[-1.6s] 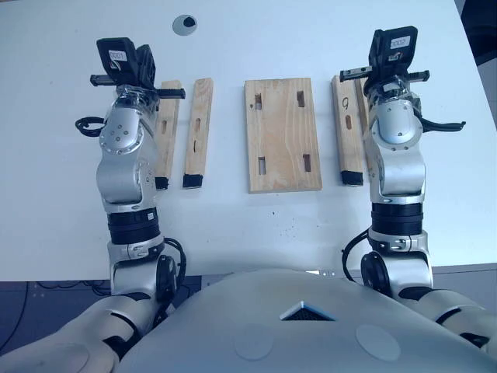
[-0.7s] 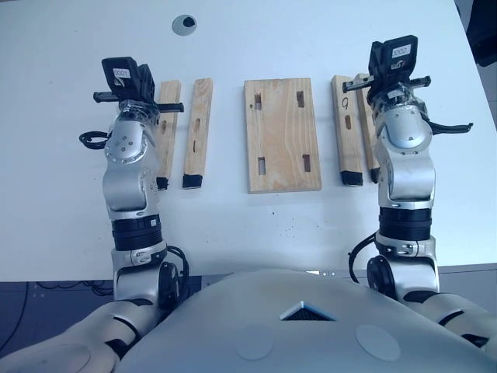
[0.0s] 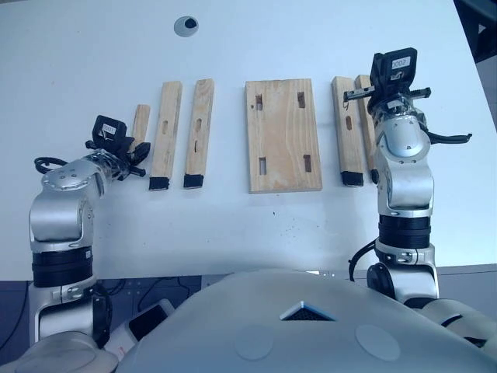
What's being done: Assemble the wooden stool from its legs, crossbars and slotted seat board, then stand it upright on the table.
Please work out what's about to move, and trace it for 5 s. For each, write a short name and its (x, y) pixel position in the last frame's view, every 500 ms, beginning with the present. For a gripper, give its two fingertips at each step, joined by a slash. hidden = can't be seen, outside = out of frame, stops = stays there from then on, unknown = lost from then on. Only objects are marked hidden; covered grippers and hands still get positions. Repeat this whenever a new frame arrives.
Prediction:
long wooden crossbar: (138, 136) (134, 138) (129, 139) (124, 141) (115, 139) (136, 111) (239, 5) (253, 16) (267, 26) (305, 35) (412, 46)
left gripper: (132, 138)/(149, 144) (127, 140)/(145, 146) (122, 141)/(140, 147) (116, 142)/(136, 149) (108, 151)/(128, 156) (126, 124)/(138, 127) (221, 7)/(230, 25) (230, 20)/(238, 39) (239, 34)/(246, 54) (238, 46)/(246, 66) (202, 58)/(212, 68)
right gripper: (377, 54)/(384, 54) (375, 55)/(382, 56) (374, 56)/(381, 57) (372, 58)/(379, 58) (372, 55)/(379, 56) (360, 44)/(368, 44) (298, 17)/(312, 12) (299, 14)/(313, 10) (300, 11)/(314, 7) (327, 11)/(342, 7) (430, 24)/(445, 20)

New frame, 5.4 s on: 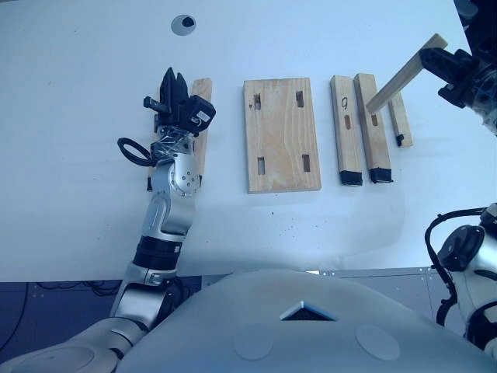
long wooden crossbar: (406, 75) (402, 94) (413, 64) (393, 36) (366, 12) (415, 55) (419, 113) (416, 117) (415, 118) (410, 111) (404, 101)
wooden leg with black taped end: (374, 128) (372, 137) (376, 153) (377, 157) (377, 157) (377, 157) (377, 157) (378, 156) (378, 157) (380, 155) (383, 152)
left gripper: (171, 67)/(179, 72) (177, 67)/(185, 73) (201, 62)/(212, 67) (245, 58)/(257, 63) (293, 56)/(306, 61) (232, 66)/(245, 67) (213, 76)/(225, 75) (216, 80)/(227, 79) stops
right gripper: (420, 53)/(433, 48) (412, 74)/(425, 70) (419, 38)/(431, 35) (406, 17)/(419, 15) (388, 3)/(401, 3) (430, 37)/(443, 34) (431, 95)/(445, 91) (430, 98)/(444, 94) (428, 99)/(442, 96) (418, 91)/(432, 88) (406, 80)/(420, 78)

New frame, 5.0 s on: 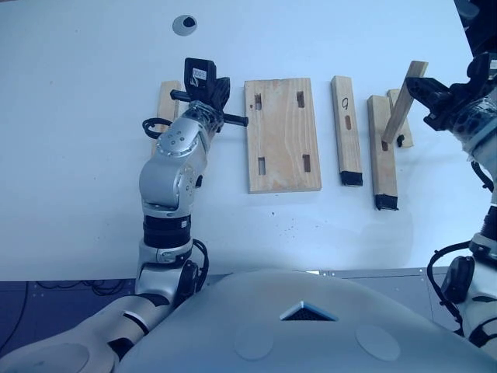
long wooden crossbar: (404, 101) (408, 97) (403, 108) (394, 94) (387, 60) (355, 4) (334, 5) (362, 14) (410, 63) (416, 92) (406, 90)
wooden leg with black taped end: (383, 152) (383, 152) (384, 152) (383, 148) (376, 138) (373, 134) stops
left gripper: (218, 78)/(229, 78) (220, 78)/(231, 77) (221, 79)/(233, 78) (223, 77)/(235, 76) (229, 72)/(240, 71) (290, 5)/(306, 6) (321, 22)/(337, 29) (252, 28)/(267, 29) (201, 53)/(214, 52) (190, 52)/(203, 50) (193, 54)/(207, 53)
right gripper: (406, 80)/(420, 78) (408, 75)/(422, 72) (400, 88)/(415, 85) (389, 74)/(404, 72) (384, 39)/(398, 37) (371, 0)/(385, 0) (356, 0)/(370, 0) (391, 7)/(405, 7) (417, 44)/(432, 41) (423, 77)/(437, 74) (414, 75)/(428, 73)

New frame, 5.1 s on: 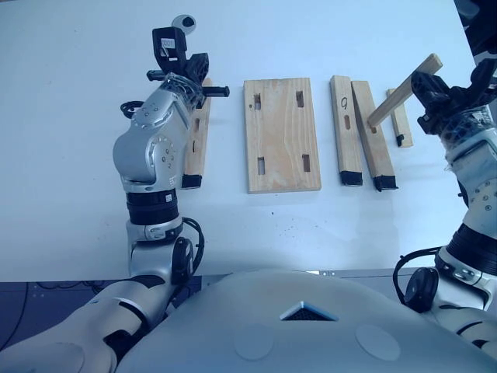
long wooden crossbar: (404, 90) (404, 102) (402, 109) (405, 110) (403, 111) (404, 109) (405, 108) hidden hidden (337, 3) (342, 10)
wooden leg with black taped end: (373, 134) (374, 137) (376, 140) (379, 138) (382, 139) (383, 137) (374, 103) (349, 19) (321, 35) (296, 49) (289, 59)
left gripper: (194, 54)/(207, 54) (194, 55)/(207, 54) (193, 55)/(205, 54) (188, 57)/(201, 55) (194, 62)/(206, 60) (195, 63)/(207, 61) (203, 46)/(217, 44) (221, 0)/(238, 0) (208, 0)/(227, 0) (205, 0)/(226, 0) (228, 0)/(252, 0)
right gripper: (412, 75)/(426, 73) (409, 88)/(426, 87) (400, 106)/(419, 105) (385, 142)/(400, 135) (385, 144)/(406, 132) (379, 146)/(400, 132) (360, 107)/(384, 94) (324, 6)/(353, 0) (304, 34)/(328, 14) (287, 61)/(307, 29) (285, 83)/(303, 48)

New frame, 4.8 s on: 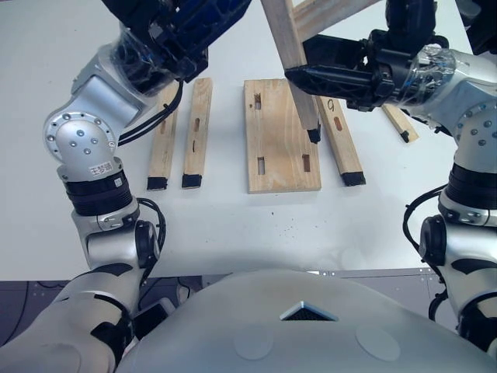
long wooden crossbar: (342, 5) (342, 17) (231, 2) (276, 62) (296, 90) (298, 103) (299, 120) (300, 129) (301, 127) stops
wooden leg with black taped end: (292, 54) (283, 66) (225, 35) (232, 82) (236, 103) (237, 110) (238, 121) (239, 125) (240, 122) stops
slotted wooden seat board: (282, 135) (282, 135) (282, 135) (282, 135) (282, 135) (281, 134) (280, 131) (280, 128) (282, 126) stops
wooden leg marked 1: (197, 133) (197, 133) (197, 133) (197, 133) (197, 133) (197, 133) (197, 133) (197, 133) (197, 133) (197, 125) (194, 84)
left gripper: (225, 0)/(250, 0) (231, 0)/(255, 0) (140, 0)/(159, 0) (194, 46)/(218, 57) (219, 66)/(245, 87) (221, 77)/(248, 104) (223, 94)/(248, 126) (216, 106)/(241, 136) (195, 110)/(221, 130) (178, 111)/(205, 122) (174, 101)/(199, 107)
right gripper: (285, 73)/(304, 39) (284, 97)/(301, 62) (301, 90)/(319, 55) (331, 46)/(344, 31) (338, 35)/(349, 28) (334, 45)/(345, 39) (334, 56)/(343, 50) (335, 62)/(345, 56) (341, 60)/(350, 55) (349, 51)/(359, 47) (368, 16)/(378, 13)

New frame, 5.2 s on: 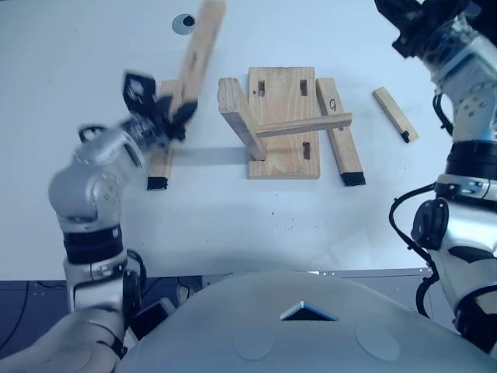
long wooden crossbar: (303, 125) (303, 125) (303, 130) (303, 130) (303, 130) (303, 130) (315, 127) (317, 126) (311, 122) (304, 118) (294, 117)
wooden leg with black taped end: (241, 120) (241, 120) (240, 125) (240, 125) (240, 125) (240, 125) (253, 121) (256, 120) (250, 115) (243, 111) (234, 110)
wooden leg marked 1: (193, 68) (242, 8) (278, 9) hidden (371, 61) (366, 85) (368, 92) (367, 94) (362, 93) (360, 92) (357, 96)
left gripper: (172, 96)/(196, 102) (229, 0)/(256, 0) (250, 2)/(276, 37) (206, 0)/(229, 0) (151, 0)/(171, 0) (163, 0)/(185, 0) (182, 0)/(206, 0) (260, 0)/(275, 40) (303, 97)/(312, 118) (303, 111)/(305, 131) (294, 111)/(296, 131)
right gripper: (375, 2)/(386, 0) outside outside outside (357, 16)/(368, 0) (349, 54)/(353, 30) (340, 79)/(342, 49) (337, 86)/(340, 55) (330, 84)/(334, 53) (328, 84)/(334, 51) (334, 94)/(336, 61)

